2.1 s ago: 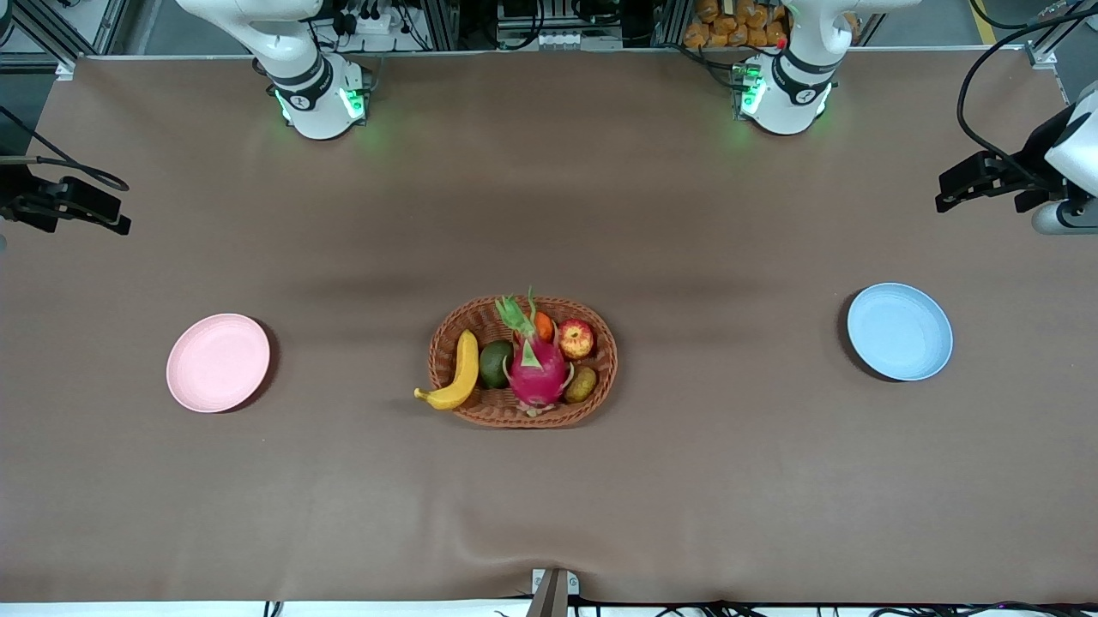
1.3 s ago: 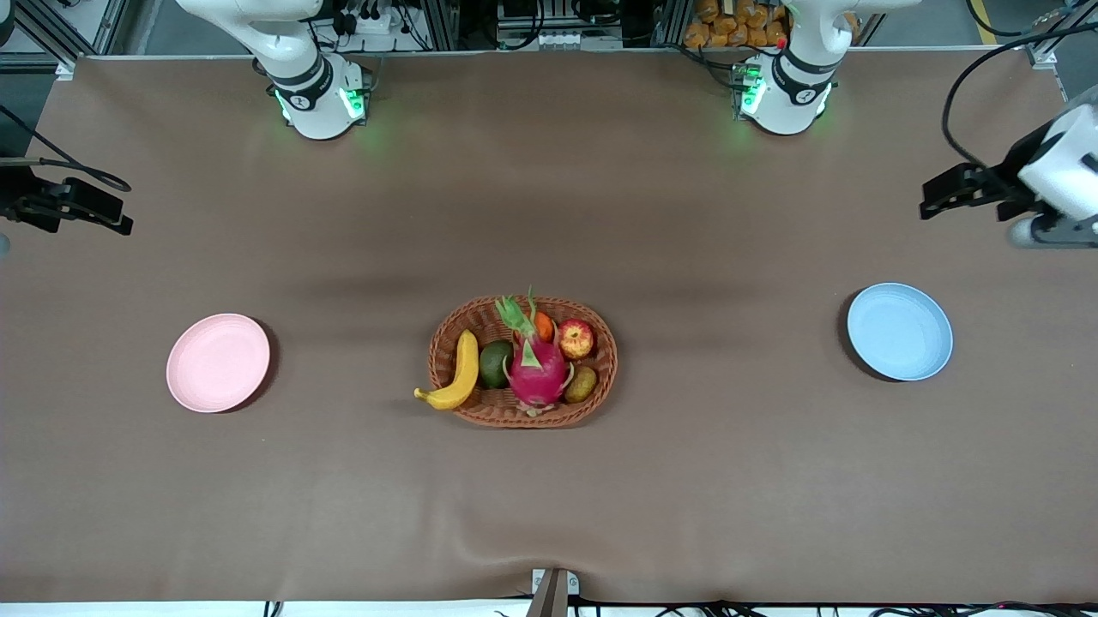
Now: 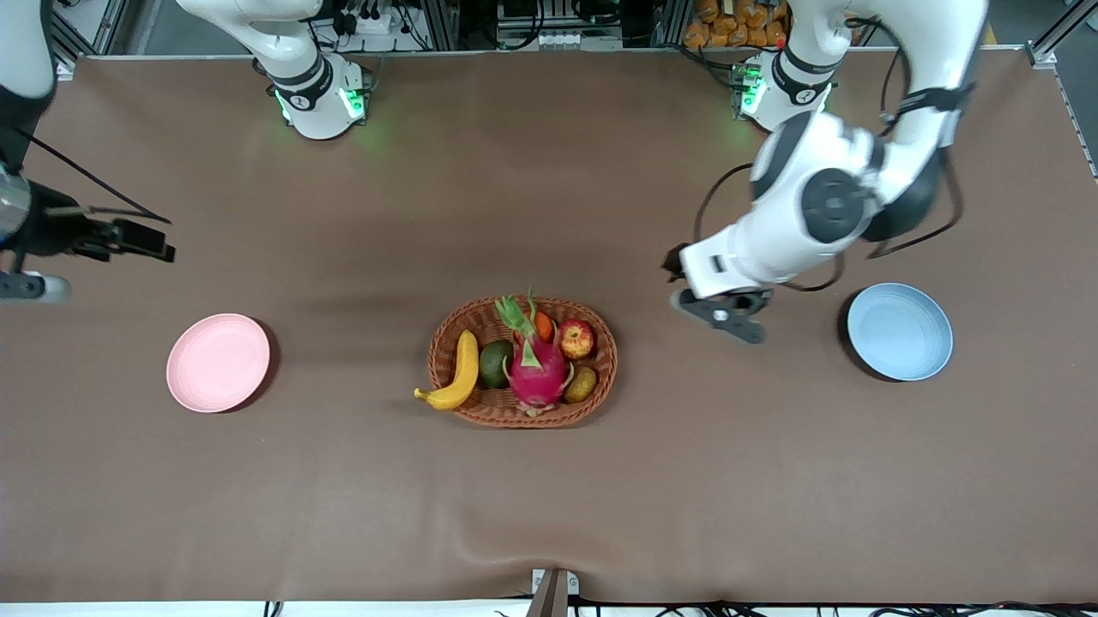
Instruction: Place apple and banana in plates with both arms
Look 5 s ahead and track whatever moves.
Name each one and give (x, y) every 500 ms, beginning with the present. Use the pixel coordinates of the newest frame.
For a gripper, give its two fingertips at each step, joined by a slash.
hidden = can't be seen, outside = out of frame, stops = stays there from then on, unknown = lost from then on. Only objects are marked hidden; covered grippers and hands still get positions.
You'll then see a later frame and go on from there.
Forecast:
red apple: (575, 338) (575, 338) (575, 338) (575, 338) (575, 338) (575, 338) (575, 338) (575, 338) (573, 336) (585, 328) (641, 320)
robot's left gripper: (673, 280)/(722, 305) (612, 305)/(655, 332) (583, 310)/(623, 338) (571, 321)/(608, 351) (559, 326)/(595, 357) (558, 328)/(594, 358) (555, 328)/(587, 357) (560, 341)/(577, 356) (565, 342)/(578, 353) (570, 318)/(583, 328) (642, 328)/(658, 337)
robot's right gripper: (111, 255)/(170, 255) (193, 307)/(244, 304) (270, 352)/(315, 348) (344, 390)/(387, 387) (374, 403)/(417, 398) (407, 408)/(451, 401) (415, 404)/(457, 398) (418, 403)/(461, 397) (424, 403)/(465, 397) stops

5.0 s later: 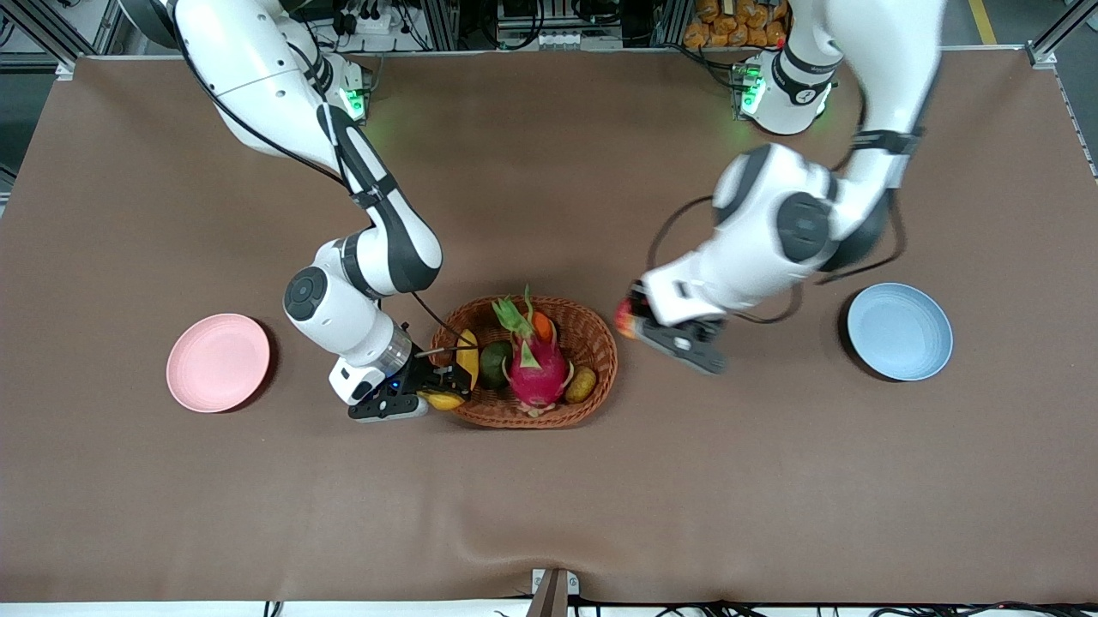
yellow banana: (456, 374) (456, 374) (456, 374) (456, 374) (440, 376) (333, 376) (211, 348) (206, 350) (226, 351) stops
red apple: (633, 319) (743, 332) (848, 341) (920, 320) (916, 319) (914, 319) (926, 324) stops
robot's left gripper: (634, 326)/(650, 335) (761, 357)/(776, 366) (857, 348)/(871, 359) (930, 326)/(942, 337) (924, 323)/(934, 334) (916, 322)/(929, 337) (931, 308)/(959, 344) (962, 302)/(997, 339) (918, 283)/(973, 317) (894, 281)/(951, 309) (884, 276)/(946, 302)
robot's right gripper: (428, 402)/(467, 397) (436, 402)/(466, 398) (445, 402)/(464, 399) (443, 402)/(462, 400) (417, 410)/(435, 413) (314, 413)/(331, 412) (199, 386)/(219, 381) (192, 385)/(212, 380) (166, 390)/(212, 380) (150, 351)/(204, 341) (139, 299)/(197, 292)

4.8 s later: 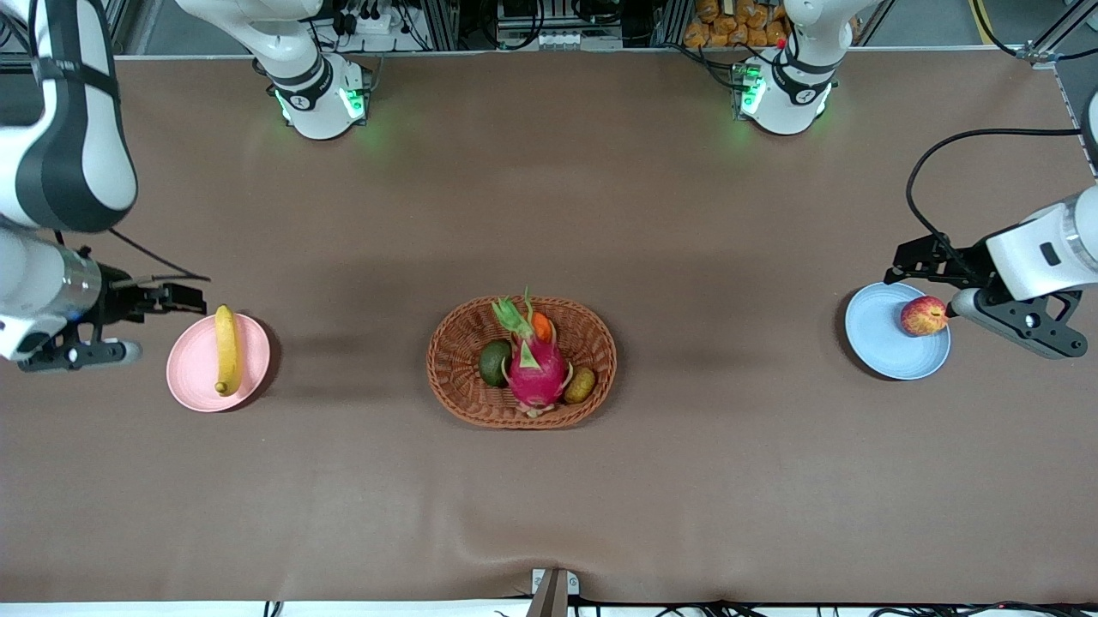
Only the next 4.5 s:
robot's left gripper: (889, 280)/(947, 309) (903, 261)/(971, 283) (914, 232)/(986, 237) (921, 210)/(994, 213) (920, 178)/(993, 180) (927, 200)/(998, 198) stops
robot's right gripper: (144, 316)/(201, 309) (125, 267)/(184, 263) (85, 221)/(150, 220) (72, 219)/(139, 218) stops

